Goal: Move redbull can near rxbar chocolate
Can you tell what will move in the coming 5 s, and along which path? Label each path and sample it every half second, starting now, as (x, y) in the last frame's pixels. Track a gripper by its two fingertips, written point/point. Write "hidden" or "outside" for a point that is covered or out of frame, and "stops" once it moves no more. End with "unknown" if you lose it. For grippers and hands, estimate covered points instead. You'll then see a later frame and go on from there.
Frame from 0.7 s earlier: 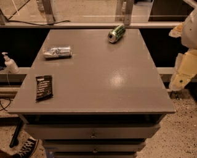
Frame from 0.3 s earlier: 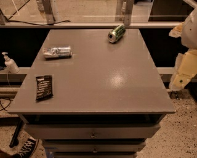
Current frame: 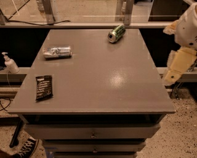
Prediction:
robot gripper: (166, 84)/(164, 31) (138, 70)/(140, 25) (115, 63)/(122, 24) (111, 61)/(118, 23) (95, 57)/(105, 24) (78, 54)/(89, 26) (66, 55)/(78, 28) (62, 58)/(73, 33) (60, 59)/(69, 36) (60, 58)/(65, 40) (61, 55)/(64, 44)

